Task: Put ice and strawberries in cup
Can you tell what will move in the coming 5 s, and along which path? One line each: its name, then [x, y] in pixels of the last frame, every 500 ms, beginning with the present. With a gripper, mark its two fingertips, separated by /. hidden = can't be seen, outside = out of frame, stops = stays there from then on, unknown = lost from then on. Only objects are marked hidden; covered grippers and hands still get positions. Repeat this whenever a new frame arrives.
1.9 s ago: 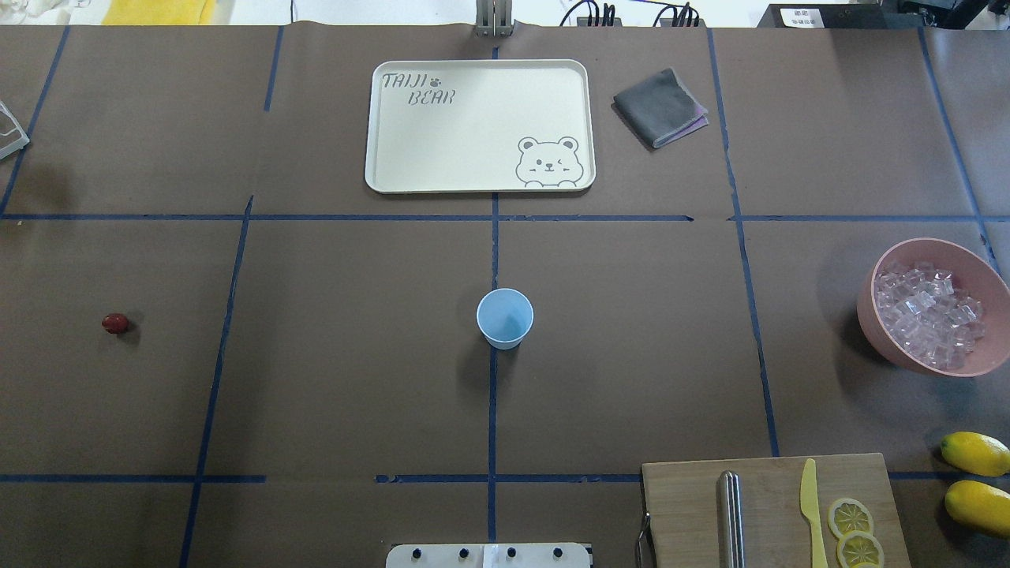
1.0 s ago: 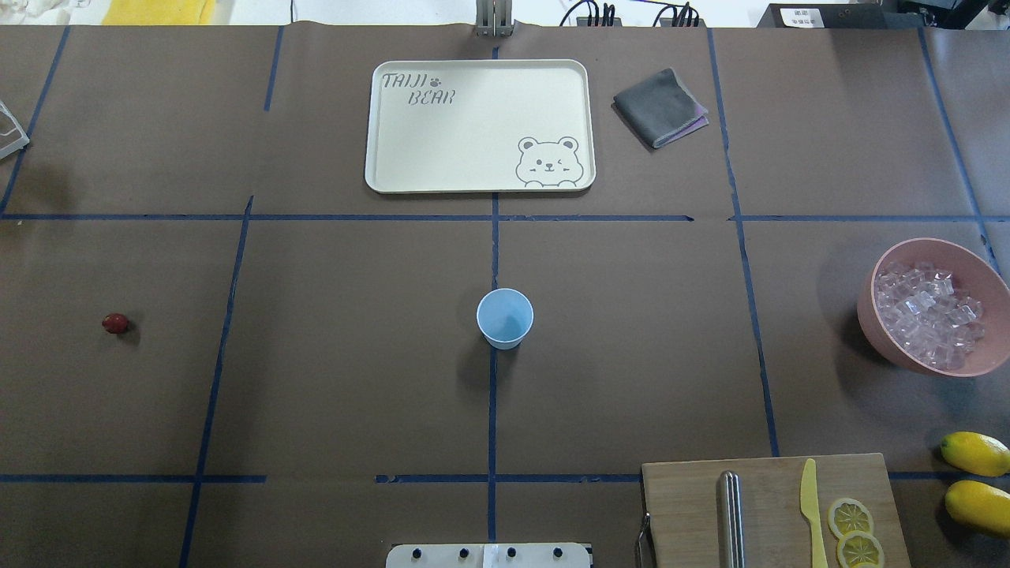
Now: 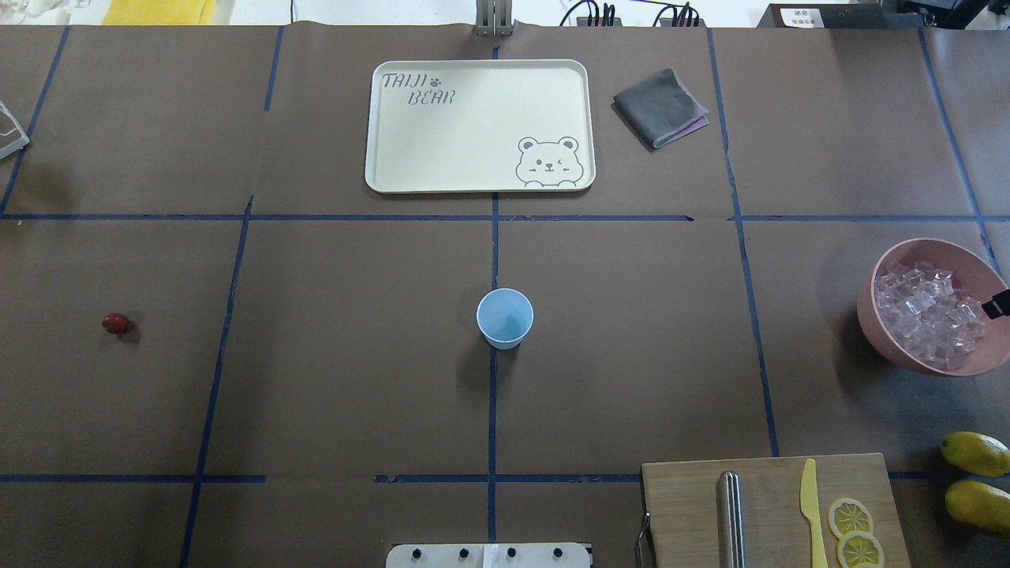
clear ice cube: [956, 331] [956, 331] [956, 331] [956, 331] [956, 331] [956, 331] [959, 329] [981, 310] [897, 293] [679, 297] [541, 306]
robot's right gripper: [980, 317]/outside [958, 333]/[1001, 310] [953, 340]/[994, 318] [950, 340]/[987, 319] [944, 333]/[979, 313] [946, 332]/[977, 314] [956, 328]/[968, 321] [977, 313]/[990, 306] [909, 292]/[922, 286] [640, 303]/[655, 302] [500, 309]/[515, 310]

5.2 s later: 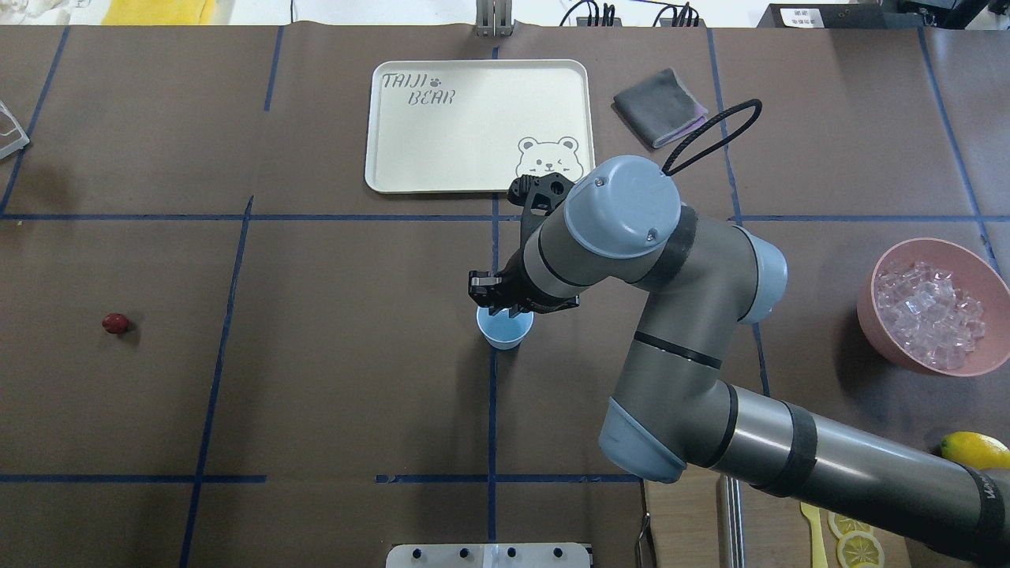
robot's right gripper: [491, 309]/[506, 310] [480, 308]/[510, 311] [477, 303]/[540, 310] [561, 288]/[623, 297] [716, 264]/[778, 268] [846, 254]/[908, 262] [905, 261]/[968, 269] [906, 274]/[968, 282] [898, 288]/[957, 296] [897, 297]/[952, 305] [898, 303]/[947, 310]

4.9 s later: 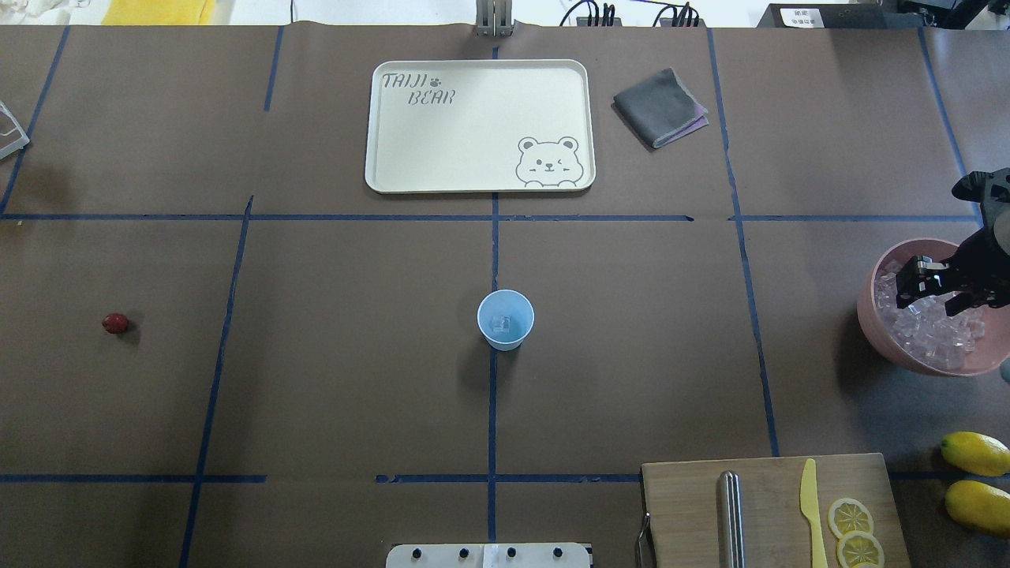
clear ice cube: [915, 305] [915, 305] [915, 306] [907, 302] [813, 269] [677, 276] [533, 292] [510, 314] [508, 327] stops
robot's right gripper: [897, 302]/[949, 309] [903, 305]/[935, 310] [905, 307]/[927, 310] [894, 301]/[915, 304] [820, 264]/[840, 268] [620, 276]/[640, 282] [505, 289]/[525, 297] [491, 303]/[515, 311] [483, 296]/[533, 314] [628, 276]/[690, 296] [824, 270]/[890, 274]

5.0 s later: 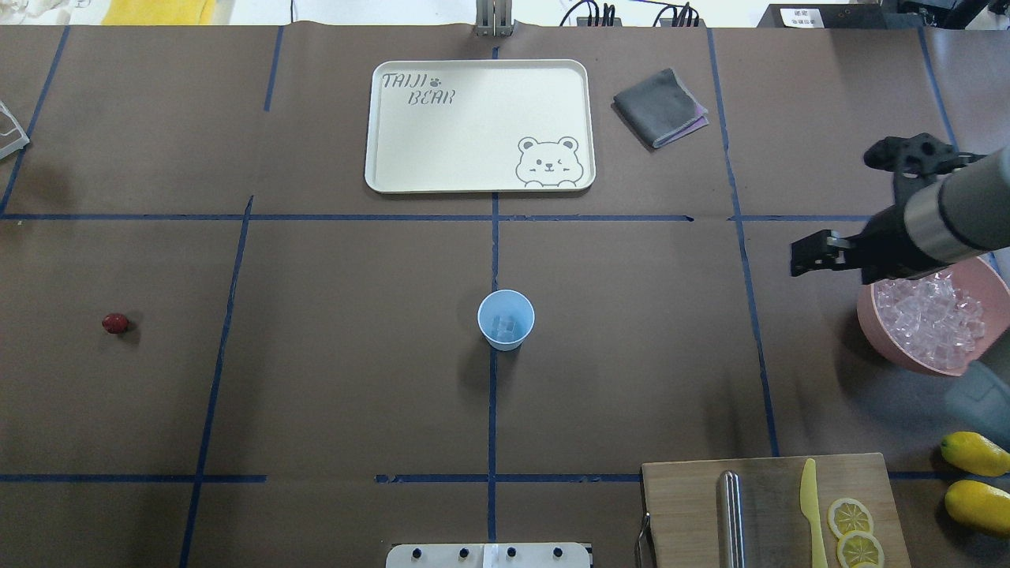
clear ice cube: [937, 292] [937, 292] [937, 292] [937, 292] [937, 292] [937, 292] [937, 292] [902, 289] [790, 278] [672, 270] [526, 288]
robot's right gripper: [829, 270]/[895, 273] [938, 283]/[1005, 273] [938, 284]/[996, 274] [912, 284]/[962, 278] [912, 288]/[962, 283] [919, 288]/[966, 284] [930, 288]/[947, 287] [931, 285]/[944, 284] [866, 259]/[880, 259] [650, 265]/[664, 268] [509, 284]/[523, 289]

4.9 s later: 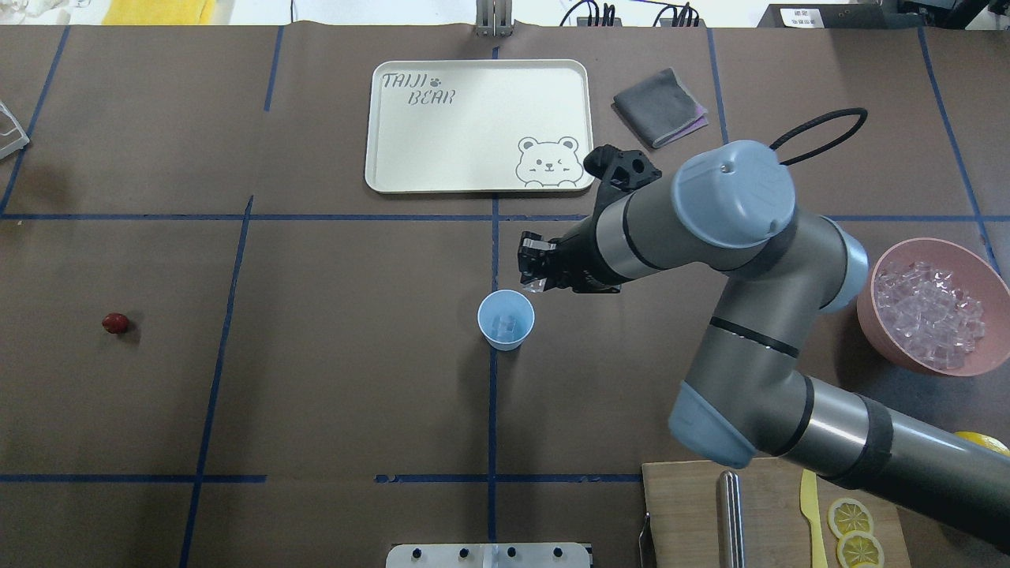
clear ice cube: [535, 284] [505, 300] [499, 313] [499, 320] [500, 327] stops
robot's left gripper: outside outside outside outside outside [55, 299]/[120, 299] [84, 310]/[144, 310] [95, 315]/[149, 313] [88, 322]/[139, 321] [102, 325]/[124, 324] [120, 313]/[140, 312]
robot's right gripper: [526, 278]/[540, 283] [495, 298]/[509, 303] [485, 296]/[520, 308] [486, 286]/[531, 302] [597, 237]/[655, 264] [767, 219]/[826, 234] [792, 225]/[850, 234] stops

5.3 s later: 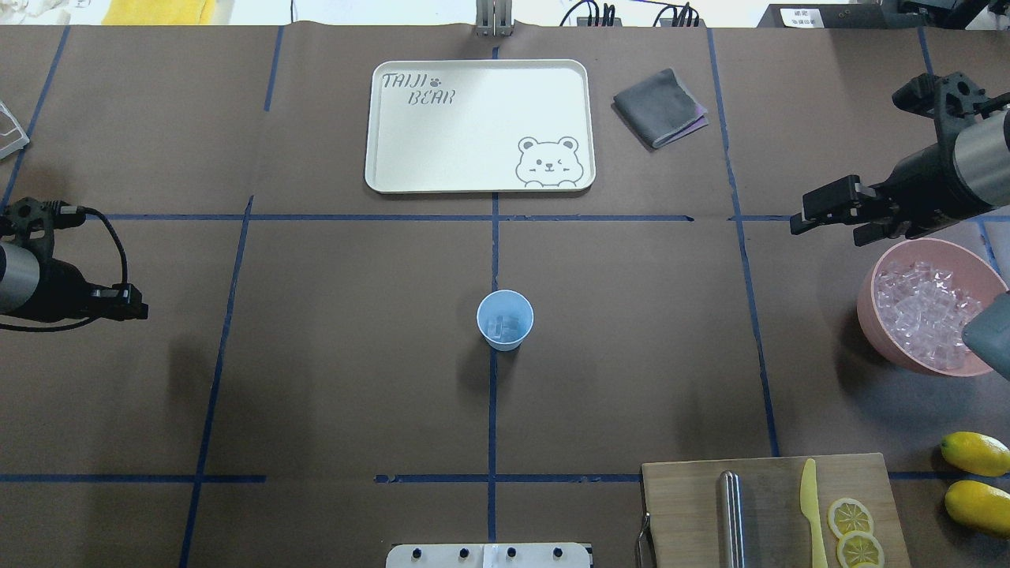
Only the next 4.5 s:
red strawberry: hidden [327, 290] [432, 320] hidden hidden [505, 334] stops
robot's left gripper: [173, 293]/[193, 289] [349, 302]/[371, 297] [452, 319]/[474, 315] [488, 319]/[510, 315] [478, 318]/[528, 310] [398, 294]/[461, 288] [180, 252]/[250, 269] outside outside outside
robot's right gripper: [813, 229]/[872, 239] [865, 237]/[923, 245] [877, 240]/[935, 247] [878, 240]/[936, 248] [879, 241]/[937, 249] [924, 238]/[984, 242] outside outside outside outside

